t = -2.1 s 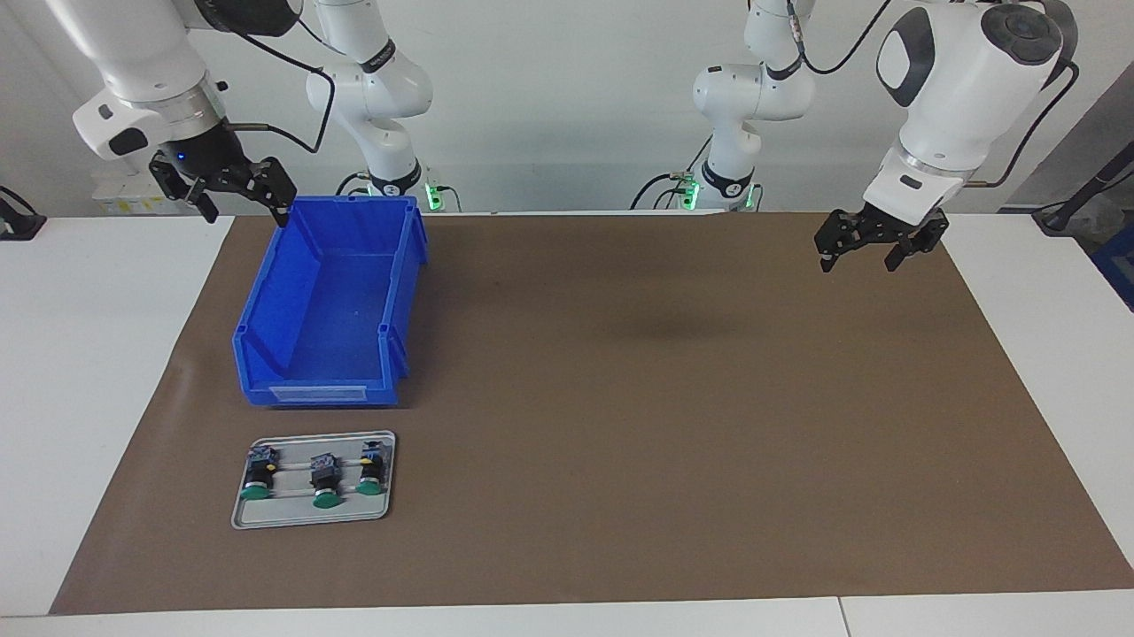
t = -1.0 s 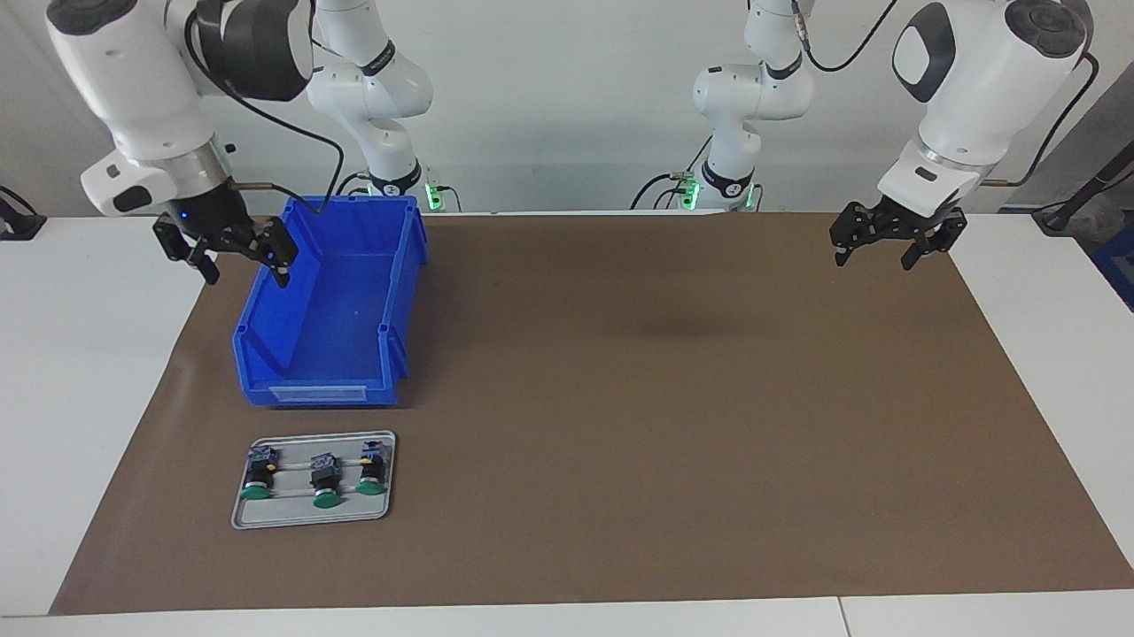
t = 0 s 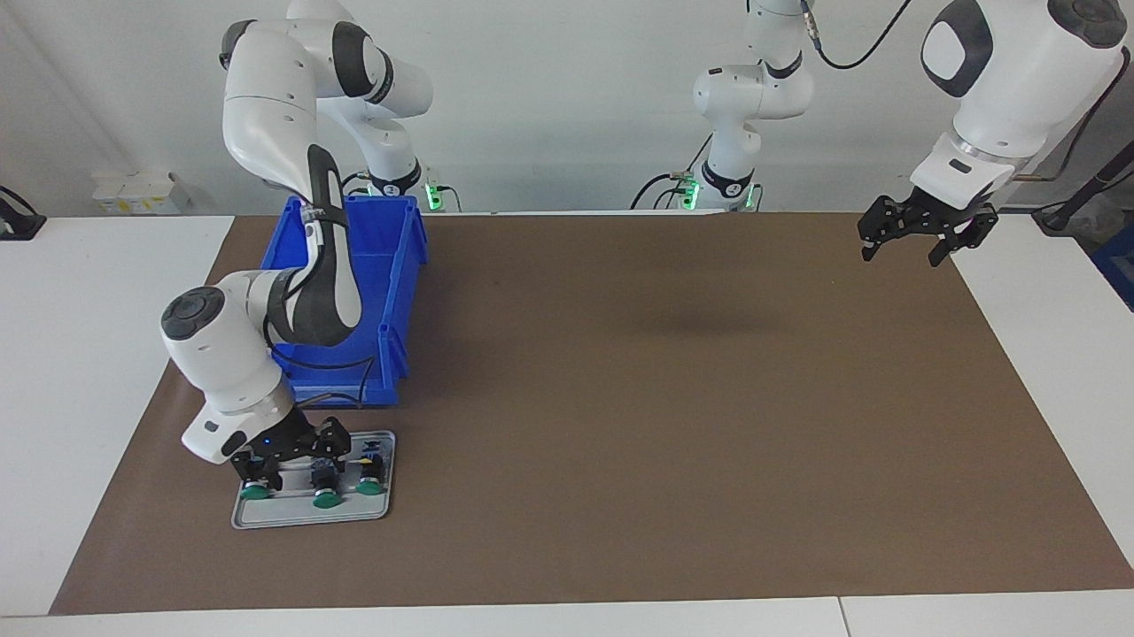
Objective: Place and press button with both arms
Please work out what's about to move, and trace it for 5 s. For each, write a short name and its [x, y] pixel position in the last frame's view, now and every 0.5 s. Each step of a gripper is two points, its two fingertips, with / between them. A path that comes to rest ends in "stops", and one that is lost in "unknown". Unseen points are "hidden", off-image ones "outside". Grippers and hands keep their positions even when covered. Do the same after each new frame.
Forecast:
green-capped push button: [324, 480] [324, 480] [320, 484] [300, 460] [340, 431] [444, 406] [559, 382] [638, 362] [656, 351] stops
robot's left gripper: [870, 255]/[933, 259] [867, 253]/[930, 258] [857, 250]/[921, 256] [864, 250]/[927, 255] [859, 250]/[922, 256] [858, 250]/[922, 256] [854, 246]/[917, 259] [849, 252]/[912, 266] [843, 252]/[903, 270] [839, 257]/[899, 275] [824, 264]/[881, 286]
robot's right gripper: [281, 485]/[339, 469] [298, 484]/[340, 469] [308, 483]/[331, 475] [293, 452]/[317, 453] [333, 411]/[349, 424] [497, 369]/[504, 388] [597, 359]/[600, 377] [649, 350]/[653, 366] [658, 343]/[662, 358] [662, 332]/[671, 355] [643, 315]/[662, 347]

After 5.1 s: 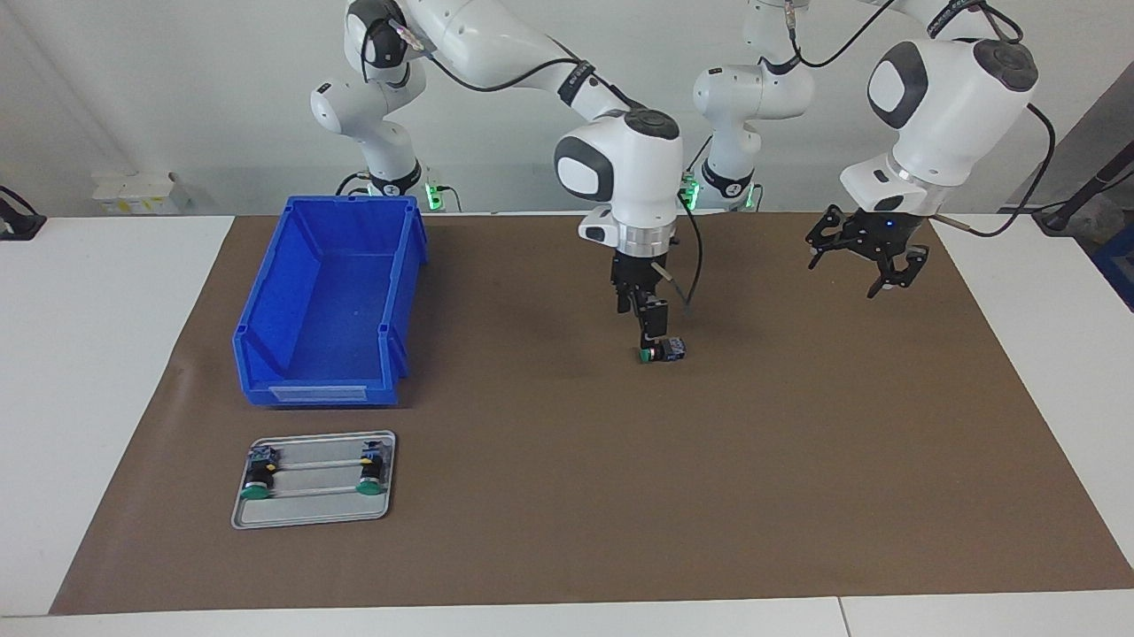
robot's left gripper: [816, 266]/[871, 292] [743, 279]/[785, 315] [696, 313]/[730, 351] [662, 330]/[686, 369] [660, 331]/[681, 369] [659, 332]/[680, 370] [643, 333]/[665, 370] [642, 332]/[664, 369] [635, 338]/[655, 374] stops
robot's right gripper: [621, 315]/[643, 347] [483, 324]/[518, 356] [332, 300]/[379, 327] [232, 253]/[292, 268] [200, 200]/[265, 213] [219, 209]/[285, 217] [225, 216]/[290, 222] [234, 224]/[299, 228] stops

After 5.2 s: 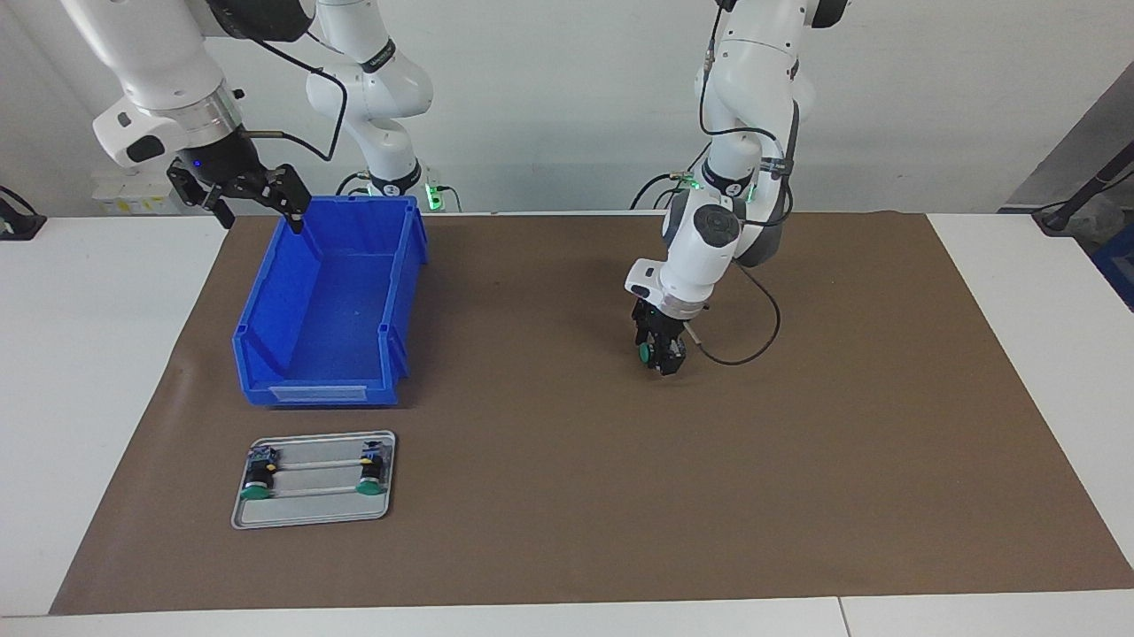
green-capped push button: [659, 352] [659, 351] [661, 350] [669, 353] [680, 356] [697, 352] [695, 342] [691, 331] [686, 323] [677, 320] [671, 317]
robot's left gripper: [638, 347]/[651, 370] [642, 354]/[649, 367] [644, 361]/[648, 367] [654, 367]/[657, 371] [660, 368]/[662, 371] [676, 360]/[679, 365] [681, 342]/[685, 352] [667, 329]/[670, 340] [663, 317]/[666, 329] [654, 315]/[657, 328] [656, 310]/[663, 334]

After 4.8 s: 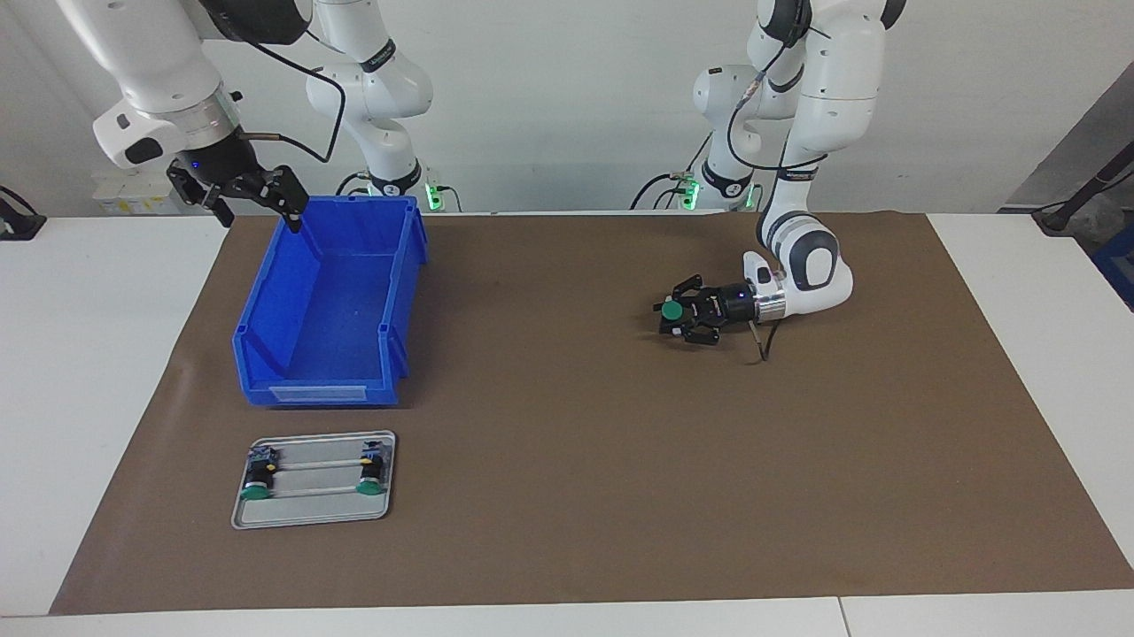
robot's left gripper: [655, 312]/[661, 332] [657, 307]/[665, 337] [656, 300]/[666, 336] [662, 298]/[673, 339] [699, 295]/[711, 335] [768, 283]/[776, 330] [769, 261]/[783, 312] [706, 263]/[734, 286] [671, 285]/[672, 285] [676, 295]/[677, 295] [675, 306]/[675, 306]

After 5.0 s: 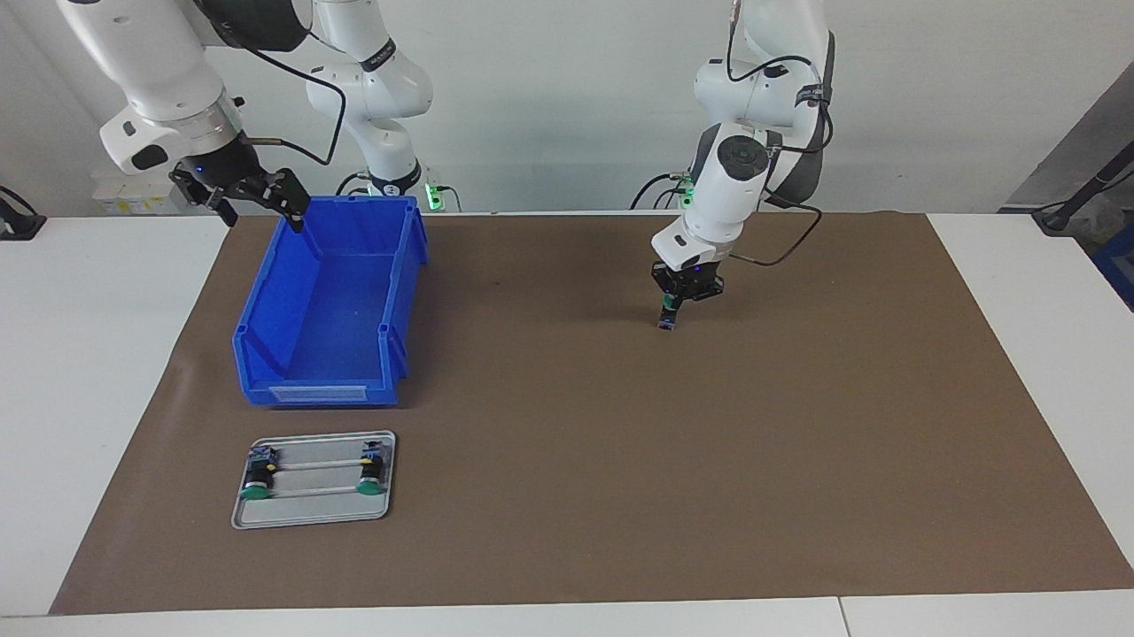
robot's left gripper: [675, 306]/[675, 306] [675, 307]/[675, 307] [675, 308]/[676, 308] [674, 307]/[674, 307] [701, 308]/[709, 309] [817, 304]/[859, 306] [831, 283]/[884, 285] [833, 270]/[887, 272] [833, 269]/[892, 271] [834, 269]/[895, 271] [850, 268]/[912, 268]
robot's right gripper: [235, 222]/[297, 228] [232, 219]/[293, 226] [233, 220]/[294, 226] [233, 220]/[294, 226] [232, 219]/[293, 226] [238, 217]/[300, 223] [342, 230]/[403, 234] [508, 250]/[562, 261] [613, 290]/[661, 300] [639, 299]/[685, 306] [640, 302]/[685, 309]

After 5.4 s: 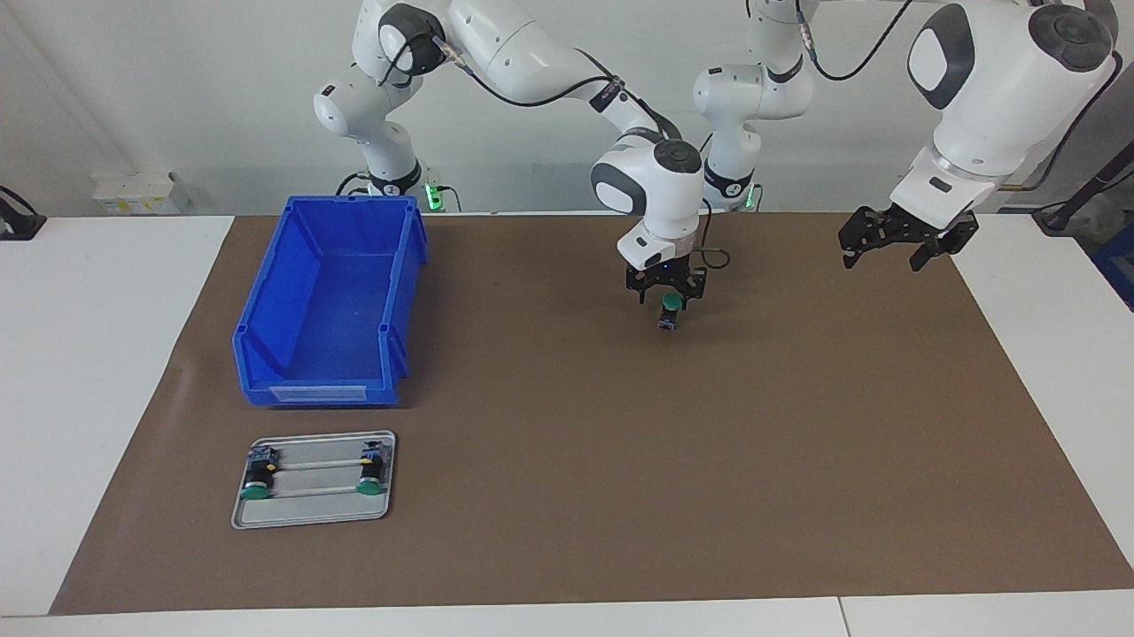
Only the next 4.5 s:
green-capped push button: [670, 311] [670, 311] [669, 311] [666, 311] [629, 303] [503, 292] [347, 303] [304, 324] [327, 333] [331, 336]
robot's left gripper: [852, 262]/[915, 264] [855, 282]/[912, 281] [853, 299]/[910, 298] [852, 295]/[911, 294] [841, 293]/[901, 293] [835, 292]/[895, 293] [822, 278]/[883, 280] [823, 277]/[882, 275] [828, 264]/[887, 263] [829, 262]/[889, 263]
robot's right gripper: [644, 303]/[682, 308] [649, 311]/[688, 315] [655, 312]/[681, 314] [658, 316]/[674, 317] [629, 306]/[647, 309] [492, 294]/[512, 298] [320, 304]/[340, 308] [300, 330]/[318, 332] [323, 336]/[340, 338] [319, 335]/[349, 338]

